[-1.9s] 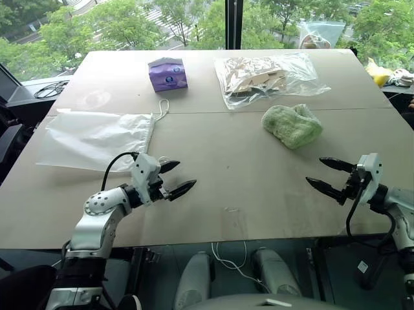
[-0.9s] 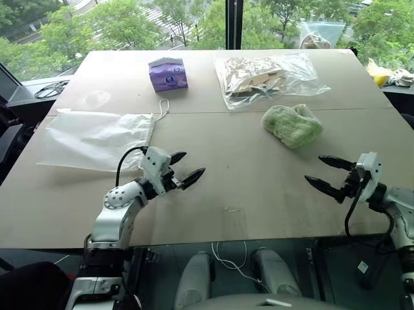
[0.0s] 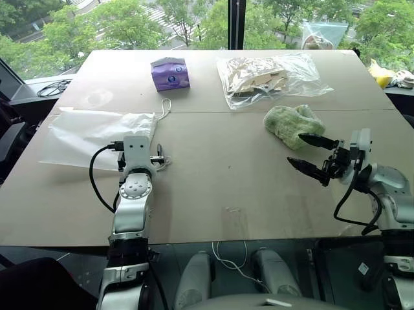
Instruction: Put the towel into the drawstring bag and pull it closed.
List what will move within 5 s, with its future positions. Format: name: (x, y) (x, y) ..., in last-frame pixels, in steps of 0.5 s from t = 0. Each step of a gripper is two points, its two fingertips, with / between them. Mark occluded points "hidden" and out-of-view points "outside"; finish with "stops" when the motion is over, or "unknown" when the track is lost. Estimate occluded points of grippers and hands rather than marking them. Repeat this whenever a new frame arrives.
white drawstring bag: (98, 140) (98, 140) (100, 139) (134, 123) (144, 128) (147, 131) (145, 133) (143, 133) (143, 129) (144, 125) (145, 122)
left gripper: (125, 145)/(159, 143) (128, 146)/(146, 146) (138, 145)/(146, 146) (165, 131)/(168, 131) (178, 135)/(179, 137) (182, 131)/(180, 143) (189, 130)/(182, 146) (184, 139)/(181, 145) (182, 137)/(183, 140) (182, 131)/(186, 134) (179, 125)/(188, 127)
right gripper: (298, 134)/(287, 158) (299, 136)/(287, 158) (301, 136)/(288, 158) (302, 136)/(289, 157) (304, 137)/(289, 157) (306, 140)/(290, 160) (306, 141)/(291, 160) (308, 140)/(292, 159) (309, 138)/(292, 158) (310, 136)/(293, 156) (310, 135)/(294, 156)

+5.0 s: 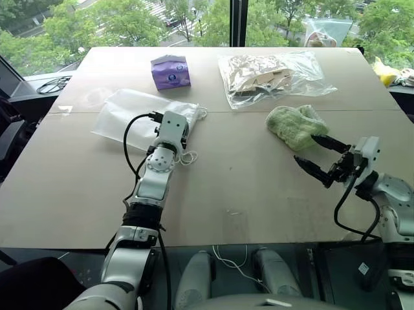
white drawstring bag: (145, 122) (144, 123) (129, 127) (120, 130) (143, 121) (165, 87) (165, 91) (167, 94) (183, 91) (201, 96) (191, 94)
green towel: (292, 125) (292, 125) (292, 125) (292, 125) (292, 125) (292, 125) (292, 125) (286, 126) (253, 136) (235, 101) (225, 130)
left gripper: (179, 125)/(188, 127) (184, 125)/(195, 128) (167, 128)/(175, 129) (161, 127)/(164, 127) (171, 121)/(174, 121) (178, 76)/(180, 78) (183, 86)/(185, 88) (185, 86)/(187, 88) (184, 75)/(187, 78) (210, 74)/(211, 77) (225, 81)/(225, 83)
right gripper: (310, 135)/(294, 156) (312, 136)/(295, 156) (314, 136)/(296, 156) (314, 136)/(297, 156) (316, 136)/(298, 155) (334, 112)/(308, 126) (321, 119)/(299, 125) (299, 126)/(290, 130) (262, 136)/(259, 138) (248, 102)/(245, 104) (230, 130)/(228, 132)

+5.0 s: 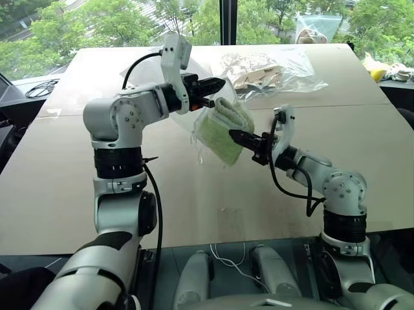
white drawstring bag: (191, 94) (194, 59) (196, 42) (181, 63) (194, 63) (224, 108) (241, 122) (243, 127) (246, 129) stops
green towel: (225, 130) (221, 123) (254, 76) (235, 124) (234, 105) (226, 105) (241, 120) (243, 126) (246, 127) stops
left gripper: (225, 81)/(225, 83) (238, 94)/(238, 96) (240, 93)/(240, 95) (240, 80)/(240, 82) (243, 109)/(243, 112) (253, 112)/(253, 114) (239, 105)/(239, 107) (236, 99)/(236, 101) (245, 96)/(245, 98) (250, 95)/(250, 97) (252, 94)/(252, 96)
right gripper: (230, 130)/(228, 132) (213, 114)/(211, 116) (256, 68)/(253, 71) (240, 125)/(238, 128) (243, 107)/(240, 110) (233, 112)/(230, 115) (235, 114)/(231, 119) (227, 128)/(210, 134) (263, 118)/(243, 128) (267, 120)/(246, 132) (260, 127)/(238, 140)

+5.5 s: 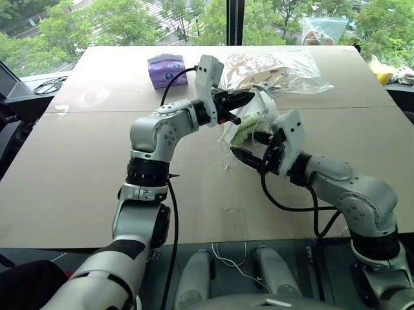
white drawstring bag: (249, 126) (250, 128) (251, 131) (254, 134) (256, 134) (257, 133) (256, 129) (257, 103) (254, 97) (251, 122) (247, 126)
green towel: (249, 127) (250, 128) (251, 130) (254, 132) (255, 132) (256, 132) (256, 130) (254, 109) (252, 104) (251, 121) (248, 124)
left gripper: (255, 94)/(255, 96) (241, 89)/(243, 91) (223, 82)/(228, 85) (185, 72)/(193, 76) (210, 135)/(219, 144) (217, 140)/(223, 146) (198, 119)/(200, 121) (157, 79)/(159, 80) (119, 68)/(122, 69) (110, 101)/(115, 101) (164, 95)/(174, 98)
right gripper: (253, 134)/(230, 148) (265, 112)/(249, 122) (285, 83)/(276, 88) (303, 59)/(299, 60) (296, 58)/(292, 59) (299, 57)/(296, 58) (320, 50)/(317, 52) (364, 48)/(361, 49) (393, 68)/(390, 69) (385, 121)/(381, 123) (308, 115)/(296, 117)

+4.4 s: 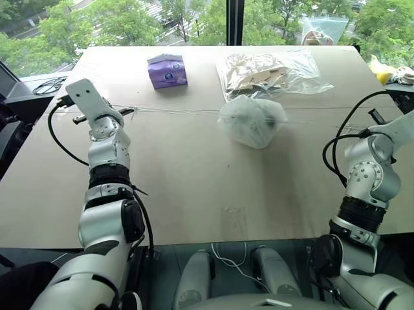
white drawstring bag: (252, 121) (248, 125) (243, 126) (246, 127) (245, 125) (243, 124) (241, 124) stops
green towel: (252, 121) (249, 124) (244, 124) (248, 125) (246, 123) (245, 122) stops
left gripper: (100, 102)/(103, 101) (153, 97)/(162, 99) (166, 132)/(186, 147) (164, 121)/(181, 136) (174, 106)/(192, 112) (180, 90)/(194, 94) (186, 75)/(197, 77) (192, 64)/(199, 65) (193, 71)/(198, 72) (195, 79)/(199, 81) (192, 75)/(198, 77)
right gripper: (400, 123)/(398, 125) (324, 116)/(313, 118) (311, 153)/(292, 169) (306, 150)/(289, 168) (304, 143)/(284, 160) (263, 130)/(242, 145) (222, 116)/(201, 130) (189, 106)/(171, 116) (186, 91)/(176, 96) (192, 70)/(190, 72) (193, 91)/(191, 93)

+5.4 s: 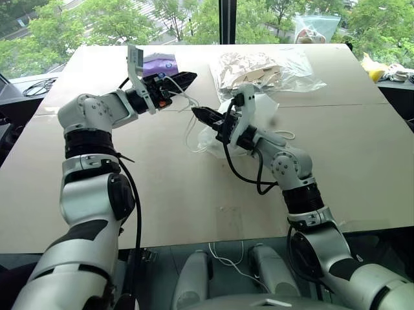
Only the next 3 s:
white drawstring bag: (239, 125) (239, 125) (238, 125) (238, 120) (241, 107) (245, 107) (243, 120)
green towel: (242, 122) (242, 122) (242, 122) (241, 118) (243, 109) (244, 109) (241, 120)
left gripper: (190, 72)/(197, 74) (192, 73)/(199, 75) (195, 76)/(202, 78) (199, 84)/(205, 85) (193, 88)/(199, 90) (173, 112)/(180, 116) (155, 153)/(164, 160)
right gripper: (193, 107)/(191, 109) (197, 104)/(194, 106) (197, 102)/(194, 104) (212, 80)/(209, 82) (239, 65)/(236, 67) (262, 87)/(256, 94) (267, 148)/(255, 167)

